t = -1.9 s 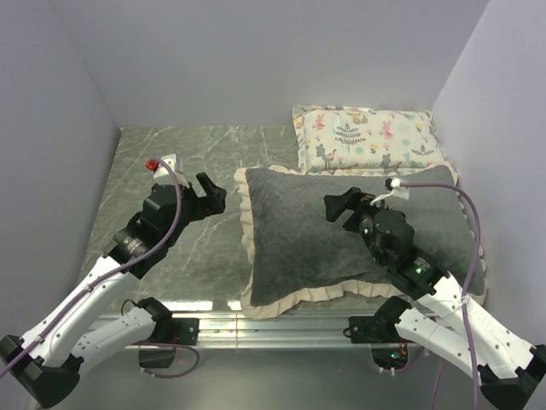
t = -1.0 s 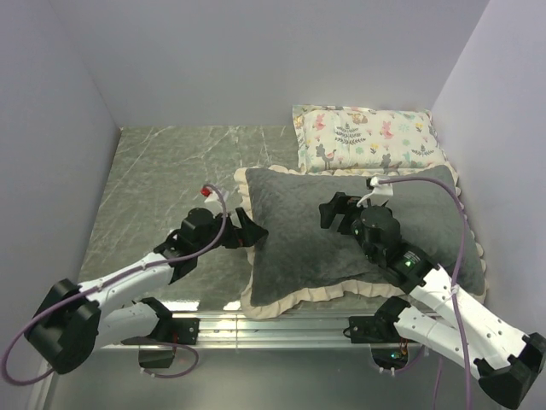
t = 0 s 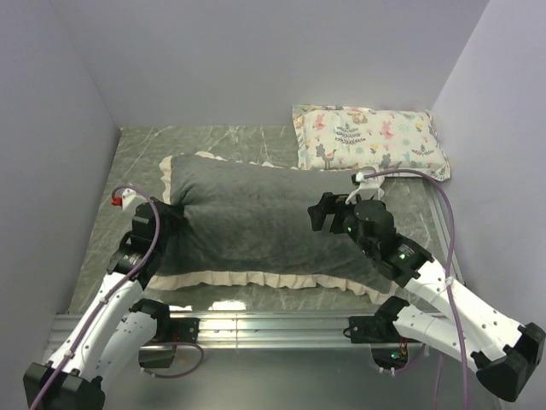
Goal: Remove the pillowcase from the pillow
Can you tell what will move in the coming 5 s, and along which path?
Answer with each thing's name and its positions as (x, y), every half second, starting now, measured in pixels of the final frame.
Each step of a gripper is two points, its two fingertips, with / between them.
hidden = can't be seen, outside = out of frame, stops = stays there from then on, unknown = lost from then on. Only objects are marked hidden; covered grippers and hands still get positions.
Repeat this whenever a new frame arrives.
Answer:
grey and white ruffled pillowcase: (270, 225) (273, 223) (276, 222) (276, 222) (275, 221) (267, 215) (258, 191) (248, 187) (245, 189) (249, 191) (252, 192)
robot's left gripper: (182, 208)/(182, 208) (184, 212)/(184, 212) (186, 211)/(186, 211) (187, 210)/(187, 210) (186, 209)/(186, 209) (162, 187)/(173, 180) (153, 148)/(180, 135) (197, 181)/(223, 173) (204, 184)/(207, 182) (186, 161)/(186, 161) (192, 159)/(194, 158)
robot's right gripper: (309, 208)/(337, 206) (291, 249)/(315, 236) (278, 290)/(305, 277) (285, 274)/(303, 271) (291, 266)/(291, 266) (288, 205)/(288, 205) (269, 149)/(269, 149) (255, 148)/(255, 148) (250, 157)/(255, 157) (265, 153)/(291, 152) (311, 188)/(335, 190)

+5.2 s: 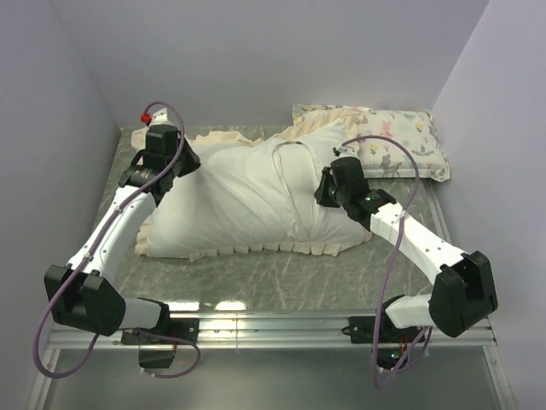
grey and white ruffled pillowcase: (252, 192) (230, 197) (230, 198) (229, 191) (229, 193) (229, 195) (229, 195) (229, 193) (229, 189) (227, 186) (216, 191)
white inner pillow: hidden hidden hidden (229, 187) (229, 190) (229, 192) (229, 192) (228, 190) (227, 185) (224, 181) (216, 189)
robot's left gripper: (193, 160)/(198, 158) (227, 170)/(253, 167) (257, 199)/(264, 199) (234, 179)/(234, 179) (228, 197)/(231, 196) (248, 187)/(275, 189) (274, 200)/(303, 209) (287, 198)/(287, 198) (269, 175)/(269, 175) (259, 167)/(259, 167) (248, 198)/(248, 198)
robot's right gripper: (315, 195)/(319, 195) (285, 203)/(287, 203) (286, 216)/(301, 215) (316, 226)/(316, 226) (311, 229)/(311, 229) (312, 229)/(312, 229) (314, 230)/(314, 230) (317, 227)/(319, 228) (319, 220)/(319, 220) (318, 223)/(318, 223) (310, 219)/(324, 222)

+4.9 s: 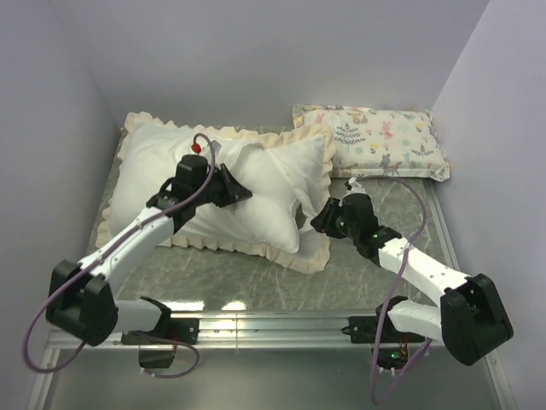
grey and white ruffled pillowcase: (218, 190) (210, 202) (208, 205) (203, 212) (197, 217) (196, 220) (195, 223) (196, 224) (209, 223) (212, 223) (224, 223)
white inner pillow: (217, 188) (209, 198) (208, 201) (201, 209) (194, 215) (195, 217) (199, 217) (206, 215) (231, 214) (236, 214) (247, 213)
robot's left gripper: (249, 193)/(249, 193) (251, 209)/(251, 209) (243, 215)/(243, 215) (233, 221)/(233, 221) (230, 222)/(230, 222) (233, 226)/(233, 226) (232, 206)/(232, 206) (256, 185)/(256, 185) (288, 183)/(305, 181) (250, 182)/(277, 178) (252, 197)/(252, 197)
robot's right gripper: (312, 221)/(322, 224) (286, 205)/(309, 204) (320, 188)/(320, 188) (298, 185)/(299, 185) (289, 174)/(290, 174) (286, 175)/(287, 175) (285, 194)/(289, 196) (310, 177)/(326, 182) (298, 195)/(321, 195) (293, 196)/(318, 194) (300, 198)/(300, 198)

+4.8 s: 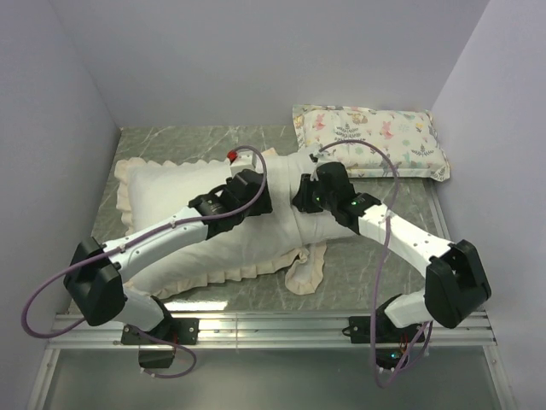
grey and white ruffled pillowcase: (212, 224) (241, 221) (258, 219) (254, 220) (254, 220) (237, 212) (234, 213) (238, 218) stops
white inner pillow: (236, 214) (263, 210) (280, 209) (276, 211) (276, 211) (274, 202) (274, 203) (277, 206) stops
robot's left gripper: (253, 202)/(269, 200) (226, 185)/(226, 185) (187, 182)/(198, 177) (231, 196)/(255, 192) (245, 193)/(245, 193) (187, 175)/(187, 175) (185, 192)/(200, 186) (214, 219)/(238, 218) (218, 233)/(218, 233) (177, 210)/(177, 210) (195, 212)/(217, 208)
robot's right gripper: (294, 202)/(300, 201) (312, 194)/(312, 194) (343, 191)/(343, 191) (337, 196)/(337, 196) (337, 196)/(338, 196) (337, 189)/(338, 189) (336, 194)/(336, 194) (334, 197)/(334, 197) (334, 197)/(335, 197) (338, 193)/(338, 193) (333, 198)/(333, 198)

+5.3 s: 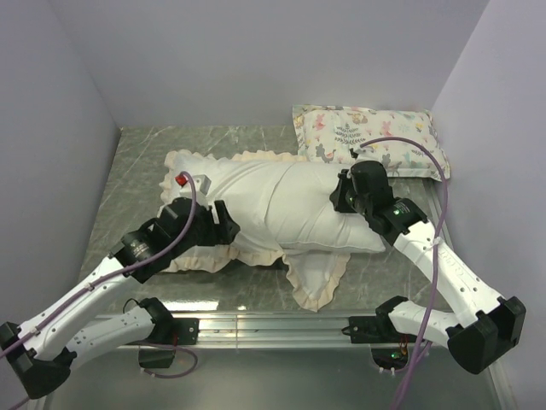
grey and white ruffled pillowcase: (235, 218) (233, 218) (224, 214) (211, 206) (218, 197) (221, 188) (224, 183) (226, 179) (229, 172) (241, 172) (243, 168)
white inner pillow: (278, 206) (278, 206) (274, 202) (265, 193) (260, 182) (265, 174) (265, 167) (263, 163) (268, 161) (281, 165) (283, 164)
robot's left gripper: (216, 226)/(238, 226) (218, 251)/(240, 249) (219, 242)/(219, 242) (206, 164)/(206, 164) (235, 162)/(235, 162) (246, 148)/(246, 148) (249, 144)/(249, 144) (237, 138)/(254, 137) (204, 134)/(230, 131) (224, 186)/(249, 183) (241, 167)/(242, 167)
robot's right gripper: (332, 197)/(333, 197) (332, 197)/(333, 197) (332, 196)/(332, 196) (326, 166)/(327, 166) (310, 168)/(331, 171) (320, 167)/(345, 163) (289, 204)/(315, 204) (299, 183)/(299, 183) (299, 172)/(299, 172) (310, 171)/(310, 171) (313, 175)/(313, 175)

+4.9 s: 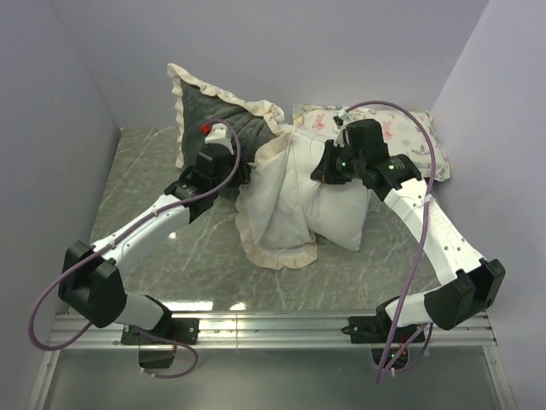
grey and white ruffled pillowcase: (244, 168) (237, 169) (232, 182) (231, 189) (232, 184) (231, 185) (229, 190) (227, 194) stops
white inner pillow: (282, 164) (287, 165) (291, 181) (284, 189) (284, 188) (287, 191) (291, 200) (295, 209) (298, 213) (300, 214) (306, 215)
robot's left gripper: (237, 169)/(248, 168) (180, 157)/(180, 157) (168, 132)/(168, 132) (209, 141)/(212, 141) (214, 158)/(238, 155) (265, 204)/(275, 205) (200, 185)/(200, 185) (181, 200)/(181, 200) (187, 198)/(204, 191) (230, 200)/(256, 200) (222, 184)/(222, 184)
robot's right gripper: (312, 176)/(312, 176) (329, 171)/(329, 171) (335, 169)/(335, 169) (307, 182)/(326, 182) (308, 188)/(334, 188) (309, 191)/(309, 191) (328, 176)/(328, 176) (329, 188)/(339, 189) (274, 201)/(299, 194) (274, 207)/(274, 207) (289, 197)/(289, 197)

